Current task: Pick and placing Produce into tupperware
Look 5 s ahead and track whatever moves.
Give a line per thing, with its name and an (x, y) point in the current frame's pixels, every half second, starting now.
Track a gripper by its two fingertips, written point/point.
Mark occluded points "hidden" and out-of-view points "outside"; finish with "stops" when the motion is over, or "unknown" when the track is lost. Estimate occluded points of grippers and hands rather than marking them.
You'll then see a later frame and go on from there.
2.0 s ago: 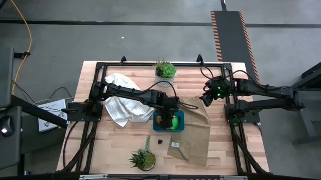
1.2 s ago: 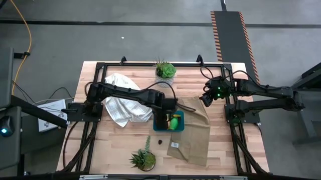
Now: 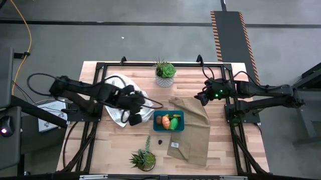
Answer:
robot's left gripper: (142, 105)/(143, 108) (135, 121)/(136, 123) (147, 134)/(147, 134) (155, 136)/(156, 136) (156, 138)/(156, 139) (159, 142)/(160, 142) stops
robot's right gripper: (195, 97)/(197, 95) (194, 94)/(197, 93) (193, 99)/(195, 96) (195, 105)/(196, 101) stops

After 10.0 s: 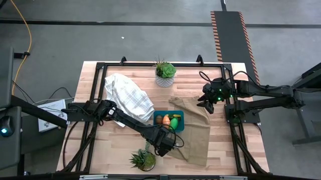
robot's left gripper: (155, 140)/(158, 144) (154, 141)/(157, 144) (154, 140)/(157, 144) (155, 140)/(158, 144) (156, 141)/(158, 144) (156, 141)/(158, 143) (156, 141)/(158, 144) (161, 143)/(164, 146) (168, 141)/(170, 145) (172, 140)/(174, 143) (171, 138)/(173, 142)

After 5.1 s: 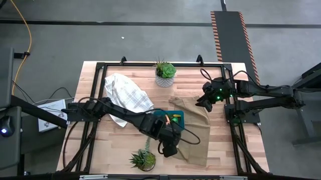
robot's left gripper: (172, 136)/(173, 140) (169, 128)/(170, 133) (166, 122)/(167, 127) (165, 114)/(166, 118) (163, 99)/(163, 104) (160, 96)/(161, 100) (154, 91)/(154, 95) (143, 86)/(144, 90) (142, 98)/(142, 102) (151, 109)/(151, 112) (159, 113)/(159, 116)
robot's right gripper: (196, 105)/(197, 101) (193, 103)/(195, 100) (192, 100)/(194, 97) (192, 98)/(193, 95) (191, 97)/(193, 95) (191, 96)/(193, 94) (191, 94)/(194, 92) (191, 93)/(194, 91) (192, 91)/(194, 89) stops

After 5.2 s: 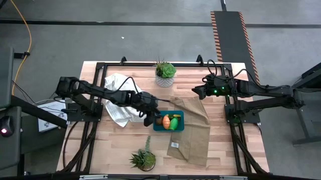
dark blackberry: (160, 116) (162, 118) (162, 118) (162, 118) (162, 118) (161, 120) (160, 124) stops
robot's left gripper: (161, 114)/(161, 117) (162, 115)/(162, 118) (162, 115)/(163, 118) (163, 115)/(163, 118) (163, 115)/(163, 118) (163, 115)/(163, 118) (162, 117)/(162, 121) (158, 104)/(157, 105) (145, 92)/(145, 92) (141, 94)/(141, 94) (138, 89)/(138, 89)
robot's right gripper: (192, 89)/(195, 88) (192, 90)/(195, 88) (192, 90)/(195, 88) (192, 90)/(195, 88) (192, 90)/(195, 88) (192, 90)/(195, 88) (192, 91)/(194, 89) (203, 90)/(204, 87) (218, 88)/(218, 87) (222, 88)/(222, 88) (242, 81)/(242, 81)

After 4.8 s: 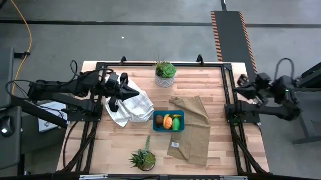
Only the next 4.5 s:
robot's left gripper: (140, 94)/(140, 94) (137, 87)/(137, 87) (138, 89)/(138, 89) (137, 86)/(137, 86) (134, 77)/(134, 77) (123, 84)/(123, 84) (121, 88)/(121, 88) (123, 91)/(123, 91) (127, 95)/(127, 95) (129, 99)/(129, 99)
robot's right gripper: (231, 90)/(231, 90) (231, 80)/(231, 80) (220, 85)/(220, 85) (219, 87)/(219, 87) (219, 86)/(219, 86) (219, 85)/(219, 85) (219, 83)/(219, 83) (219, 82)/(219, 82) (216, 83)/(216, 83) (215, 84)/(215, 84)

